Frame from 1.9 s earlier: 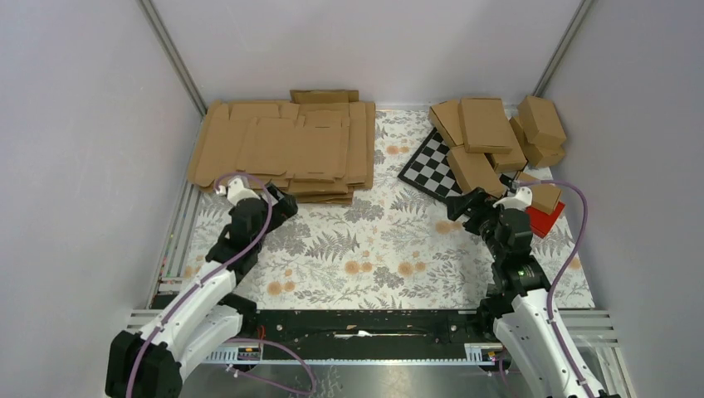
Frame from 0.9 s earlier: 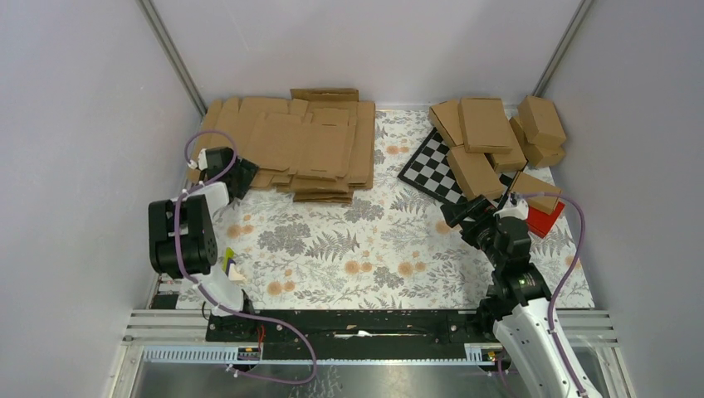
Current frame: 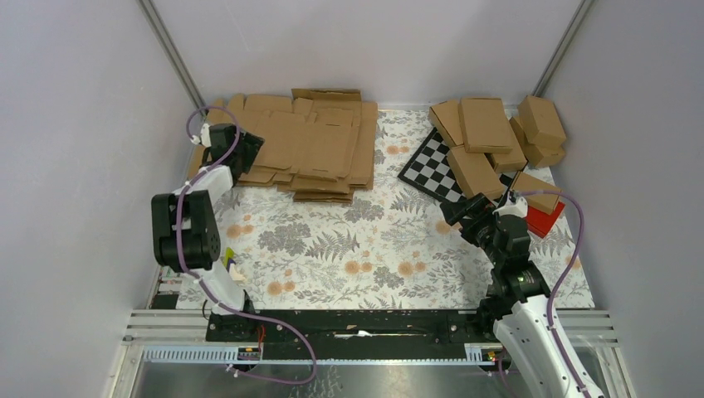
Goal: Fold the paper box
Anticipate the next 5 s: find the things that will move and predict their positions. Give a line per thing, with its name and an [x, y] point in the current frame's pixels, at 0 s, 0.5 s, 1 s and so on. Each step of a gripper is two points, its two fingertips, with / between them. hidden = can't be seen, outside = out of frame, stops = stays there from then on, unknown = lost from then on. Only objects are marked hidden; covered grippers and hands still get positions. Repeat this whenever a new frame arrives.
brown cardboard box blank: [303, 143] [309, 143] [315, 144] [337, 148] [339, 213] [345, 225] [351, 230] [352, 229] [351, 222] [364, 228] [370, 234]
robot's left gripper: [254, 157]/[262, 140] [268, 168]/[273, 153] [274, 156]/[274, 156] [292, 144]/[292, 144] [291, 209]/[291, 209] [295, 220]/[295, 220] [304, 223]/[304, 223] [305, 224]/[305, 224] [307, 225]/[308, 223] [284, 225]/[305, 209] [298, 209]/[320, 203]
robot's right gripper: [442, 204]/[460, 218] [440, 202]/[458, 216] [436, 201]/[453, 213] [427, 202]/[445, 214] [427, 214]/[446, 231] [410, 226]/[424, 242] [396, 239]/[412, 258] [395, 246]/[411, 265] [401, 247]/[401, 247] [422, 229]/[422, 229] [431, 222]/[431, 222]

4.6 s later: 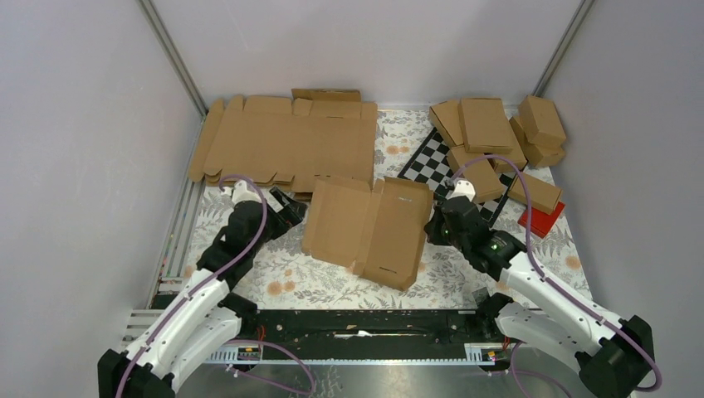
brown cardboard box blank: [368, 231] [370, 235] [372, 238] [373, 244] [371, 251] [370, 253] [371, 253] [373, 253] [371, 243] [364, 214] [365, 201]
robot's left gripper: [282, 220]/[305, 205] [303, 213]/[324, 208] [322, 221]/[326, 220] [324, 224]/[325, 224] [312, 234]/[328, 229] [325, 236]/[334, 233] [303, 237]/[321, 230] [323, 241]/[336, 236] [338, 237]/[338, 237] [329, 210]/[329, 210] [339, 205]/[339, 205]
robot's right gripper: [426, 227]/[426, 227] [431, 222]/[431, 222] [427, 223]/[427, 223] [419, 232]/[428, 232] [416, 243]/[438, 246] [422, 248]/[435, 251] [429, 252]/[435, 253] [432, 250]/[432, 250] [429, 247]/[429, 247] [414, 203]/[414, 203] [400, 198]/[405, 198]

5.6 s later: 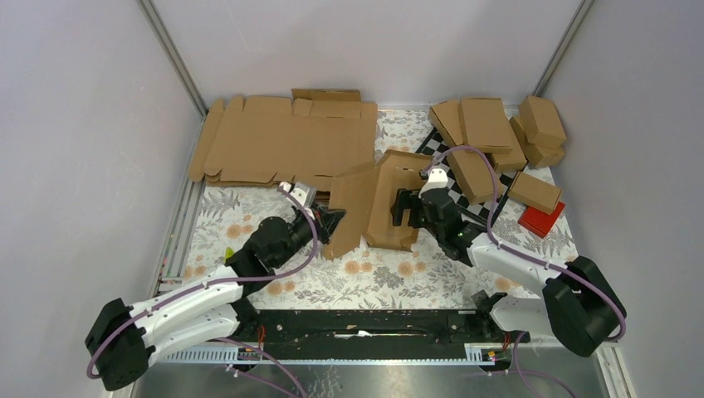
robot's left gripper: [344, 209]/[344, 209] [341, 216]/[341, 216] [343, 225]/[343, 225] [344, 225]/[344, 225] [338, 225]/[338, 225] [341, 224]/[341, 224] [347, 222]/[347, 222] stops
robot's right gripper: [392, 208]/[420, 206] [392, 227]/[419, 224] [392, 232]/[416, 231] [387, 235]/[412, 234] [405, 236]/[433, 237] [393, 248]/[419, 243] [386, 259]/[411, 250] [390, 252]/[415, 246] [397, 246]/[414, 243] [392, 238]/[411, 238] [390, 232]/[413, 235]

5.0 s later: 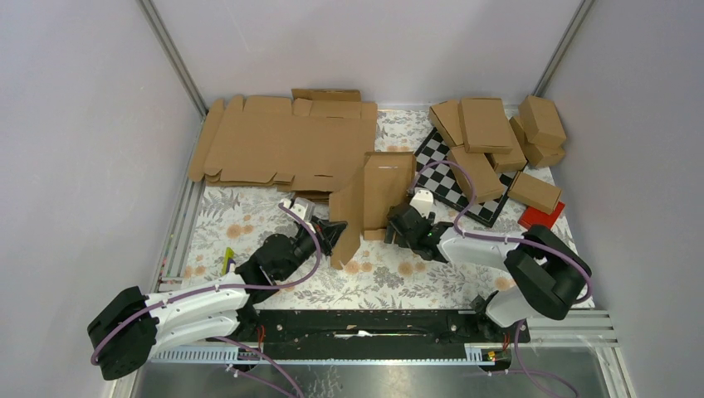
brown cardboard box blank: [372, 204] [372, 205] [374, 208] [378, 212] stops
robot's left gripper: [347, 222]/[347, 222] [345, 223]/[345, 223] [346, 224]/[346, 224] [345, 233]/[345, 233] [343, 233]/[343, 233] [346, 221]/[360, 231] [346, 191]/[363, 198] [362, 186]/[362, 186] [351, 205]/[351, 205] [345, 214]/[345, 214] [345, 215]/[345, 215]
robot's right gripper: [390, 232]/[413, 235] [384, 237]/[408, 233] [385, 230]/[413, 223] [386, 225]/[413, 218] [407, 201]/[429, 198] [419, 198]/[424, 197] [418, 195]/[419, 195] [414, 194]/[424, 192] [397, 214]/[426, 208] [391, 227]/[419, 220] [405, 232]/[433, 229]

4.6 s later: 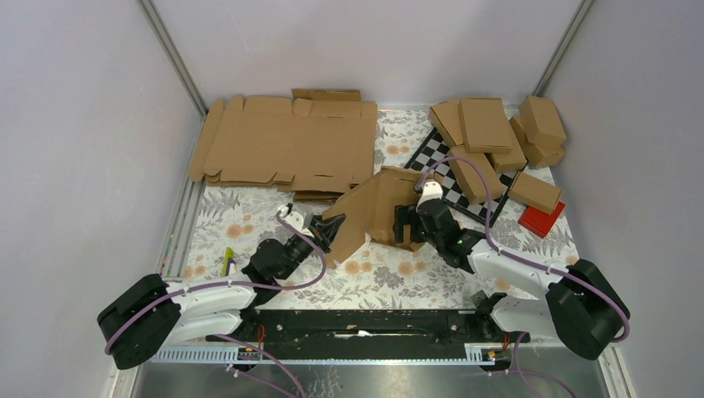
robot's right gripper: [395, 227]/[423, 222] [406, 235]/[435, 233] [409, 233]/[438, 231] [407, 228]/[435, 223] [396, 233]/[421, 228] [381, 232]/[407, 227] [377, 231]/[402, 224] [373, 237]/[398, 228] [377, 238]/[404, 235] [393, 239]/[422, 240] [408, 241]/[438, 244]

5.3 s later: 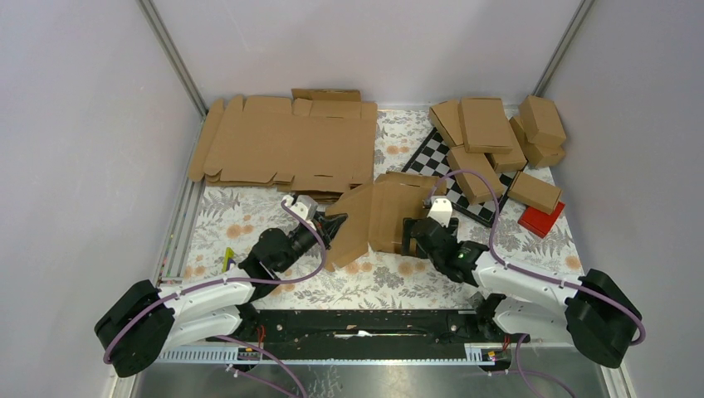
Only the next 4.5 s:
brown cardboard box blank: [385, 215] [381, 212] [376, 210] [373, 208] stops
robot's right gripper: [406, 239]/[436, 239] [391, 243]/[420, 240] [374, 247]/[403, 242] [375, 247]/[405, 243] [376, 240]/[405, 239] [383, 239]/[402, 239] [389, 235]/[404, 236] [381, 231]/[404, 232] [379, 226]/[401, 228] [376, 226]/[401, 228]

